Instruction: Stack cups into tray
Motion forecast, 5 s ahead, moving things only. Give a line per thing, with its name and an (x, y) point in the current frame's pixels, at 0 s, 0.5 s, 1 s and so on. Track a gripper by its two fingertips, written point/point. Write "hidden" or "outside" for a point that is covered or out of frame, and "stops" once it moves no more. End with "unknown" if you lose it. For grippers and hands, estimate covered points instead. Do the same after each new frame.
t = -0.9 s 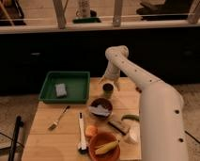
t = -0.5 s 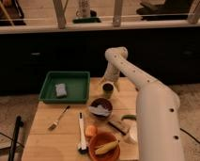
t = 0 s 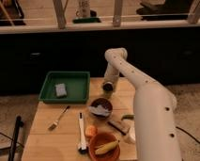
green cup with dark interior: (108, 90) (106, 89) (104, 89) (102, 89) (100, 88) (98, 88) (96, 88) (95, 87) (96, 85) (97, 82) (92, 80)
robot's right gripper: (112, 93)/(105, 91) (109, 91)/(108, 90) (108, 88)/(107, 87) (106, 85)/(105, 85) (102, 83)/(101, 83) (98, 84)/(97, 83) (95, 85)/(94, 84) (93, 87)/(92, 86) (96, 86)/(95, 86) (97, 83)/(96, 83) (92, 82)/(90, 82)

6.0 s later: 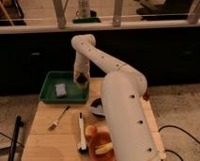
green cup with dark interior: (82, 82) (80, 84) (79, 86) (78, 86) (76, 86) (75, 88) stops
robot's right gripper: (81, 83)/(80, 83) (79, 86)/(78, 86) (79, 87)/(77, 87) (83, 88)/(71, 87) (85, 87)/(66, 87) (85, 87)/(66, 87) (85, 86)/(66, 86) (86, 84)/(67, 84) (87, 83)/(68, 82) stops

